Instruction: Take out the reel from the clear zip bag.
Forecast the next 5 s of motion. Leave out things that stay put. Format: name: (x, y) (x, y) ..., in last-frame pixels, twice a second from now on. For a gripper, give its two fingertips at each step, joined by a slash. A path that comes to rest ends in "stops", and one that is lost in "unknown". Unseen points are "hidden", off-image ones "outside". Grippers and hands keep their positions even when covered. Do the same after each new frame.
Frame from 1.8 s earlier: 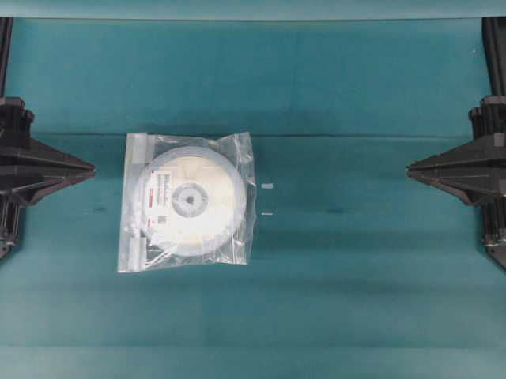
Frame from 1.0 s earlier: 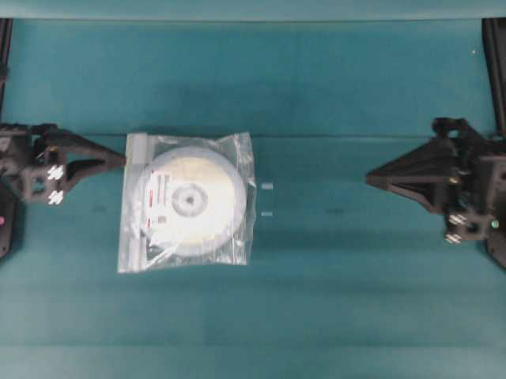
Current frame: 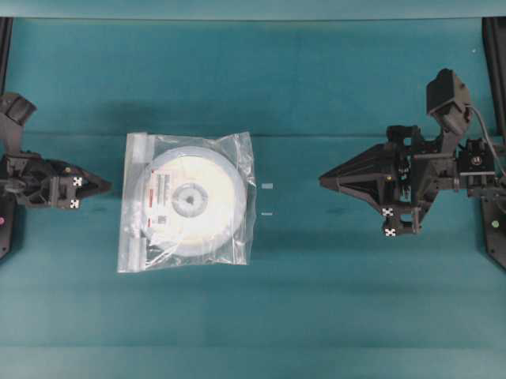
robot's left gripper: (109, 180)/(115, 184) (103, 177)/(119, 191) (122, 181)/(138, 195) (130, 181)/(146, 194) (130, 184)/(140, 191) (137, 187)/(138, 187) stops
robot's right gripper: (326, 177)/(326, 175) (326, 177)/(326, 176) (326, 178)/(327, 176) (326, 178)/(327, 177) (327, 180)/(328, 178) (317, 201)/(322, 195) (245, 213)/(272, 191) (235, 200)/(265, 185) (221, 199)/(252, 186) (214, 197)/(244, 185) (219, 196)/(241, 187)

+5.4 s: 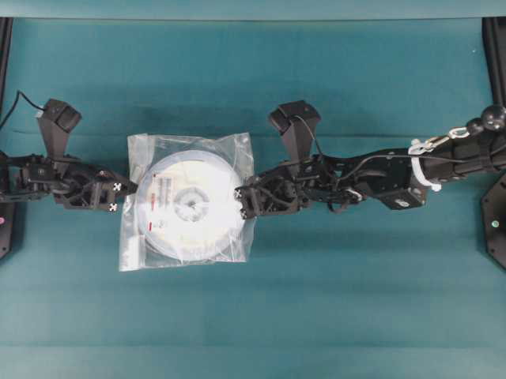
white reel: (191, 205) (218, 206) (247, 206) (261, 206) (275, 206) (290, 207) (302, 207) (314, 206) (323, 205) stops
robot's right gripper: (235, 192)/(237, 192) (261, 194)/(263, 194) (299, 198)/(301, 197) (310, 199)/(312, 199) (327, 201)/(329, 201) (341, 202)/(343, 202) (353, 201)/(355, 201) (366, 199)/(368, 199) (373, 199)/(374, 199) (372, 199)/(374, 198) (365, 199)/(381, 198)

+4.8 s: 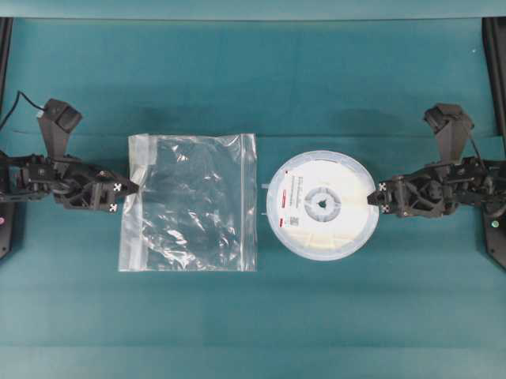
robot's left gripper: (135, 188)/(136, 188) (135, 188)/(136, 188) (132, 185)/(140, 191) (128, 181)/(150, 198) (123, 178)/(145, 198) (117, 177)/(137, 201) (102, 166)/(113, 202) (95, 162)/(99, 207) (95, 158)/(96, 207) (91, 153)/(90, 205) (90, 153)/(90, 205)
robot's right gripper: (371, 199)/(374, 198) (357, 201)/(389, 200) (357, 202)/(389, 200) (358, 201)/(389, 200) (365, 203)/(394, 198) (374, 200)/(398, 188) (389, 196)/(403, 175) (395, 207)/(398, 172) (400, 212)/(399, 162) (408, 209)/(404, 151) (409, 209)/(405, 151)

